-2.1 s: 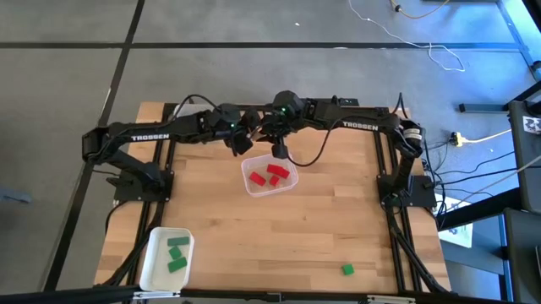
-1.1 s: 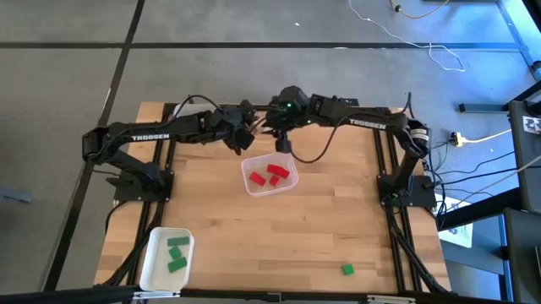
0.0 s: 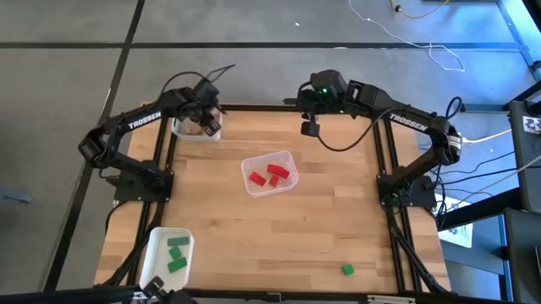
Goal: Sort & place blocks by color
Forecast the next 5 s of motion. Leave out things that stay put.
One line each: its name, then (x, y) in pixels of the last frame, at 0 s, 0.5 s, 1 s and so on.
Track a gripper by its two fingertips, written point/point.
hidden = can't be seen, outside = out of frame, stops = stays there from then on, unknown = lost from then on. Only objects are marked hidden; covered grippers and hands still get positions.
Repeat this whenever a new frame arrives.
robot's left gripper: (205, 114)/(209, 119) (202, 121)/(207, 125) (200, 123)/(207, 129) (212, 119)/(218, 125) (219, 117)/(222, 127) (210, 131)/(211, 142) stops
robot's right gripper: (293, 109)/(294, 103) (293, 109)/(294, 103) (294, 110)/(295, 104) (308, 124)/(308, 118) (329, 176)/(328, 171) (327, 200)/(328, 196) (336, 222)/(335, 212) (356, 258)/(349, 247) (353, 274)/(346, 262) (351, 274)/(344, 262) (349, 277)/(343, 264)

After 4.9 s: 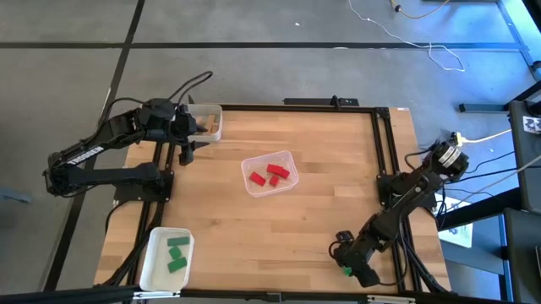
green cube: (347, 269) (347, 269) (347, 269) hidden hidden (270, 167) (263, 149) (262, 152) (261, 155) stops
robot's left gripper: (208, 131)/(209, 143) (208, 131)/(209, 143) (208, 131)/(209, 143) (208, 131)/(209, 143) (211, 131)/(208, 143) (228, 130)/(225, 140) (243, 141)/(238, 150) (258, 145)/(254, 151) (259, 150)/(254, 156) (258, 155)/(252, 160) (264, 155)/(258, 160)
robot's right gripper: (349, 276)/(343, 264) (346, 273)/(341, 261) (343, 268)/(340, 259) (330, 250)/(329, 242) (303, 208)/(305, 201) (266, 171)/(270, 164) (257, 155)/(259, 147) (258, 157)/(258, 150) (254, 162)/(255, 155) stops

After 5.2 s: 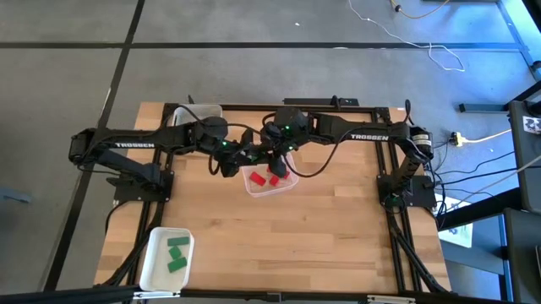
green cube: (260, 157) (260, 157) hidden hidden (256, 160) (242, 163) (206, 186) (174, 214) hidden hidden (184, 250)
robot's left gripper: (264, 156)/(258, 163) (264, 160)/(258, 168) (266, 156)/(261, 162) (265, 156)/(262, 160) (263, 155)/(260, 161) (251, 156)/(248, 163) (211, 185)/(207, 192) (175, 218)/(170, 224) (172, 238)/(168, 245) (177, 242)/(172, 252) (179, 231)/(175, 242)
robot's right gripper: (253, 162)/(253, 155) (254, 163)/(253, 157) (253, 163)/(253, 156) (253, 164)/(253, 156) (265, 170)/(264, 159) (291, 161)/(292, 149) (297, 155)/(299, 142) (299, 175)/(297, 161) (300, 185)/(297, 171) (303, 186)/(299, 172) (310, 179)/(306, 164)

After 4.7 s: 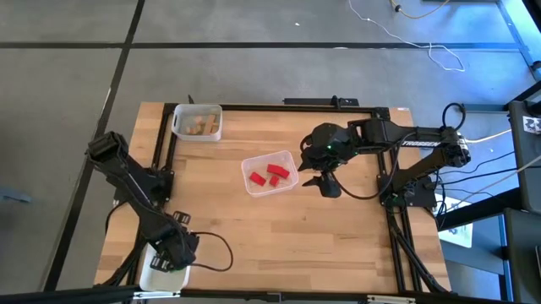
robot's left gripper: (177, 241)/(172, 252) (191, 209)/(188, 221) (183, 167)/(180, 179) (158, 144)/(151, 156) (160, 158)/(152, 171) (184, 176)/(178, 189) (194, 181)/(190, 194) (205, 186)/(202, 198) (209, 172)/(209, 184) (212, 167)/(213, 178) (212, 165)/(213, 176)
robot's right gripper: (303, 186)/(299, 172) (319, 169)/(316, 154) (335, 165)/(333, 150) (354, 163)/(353, 149) (354, 167)/(352, 154) (346, 174)/(343, 162) (341, 177)/(338, 165) (340, 176)/(339, 163) (337, 171)/(338, 159) stops

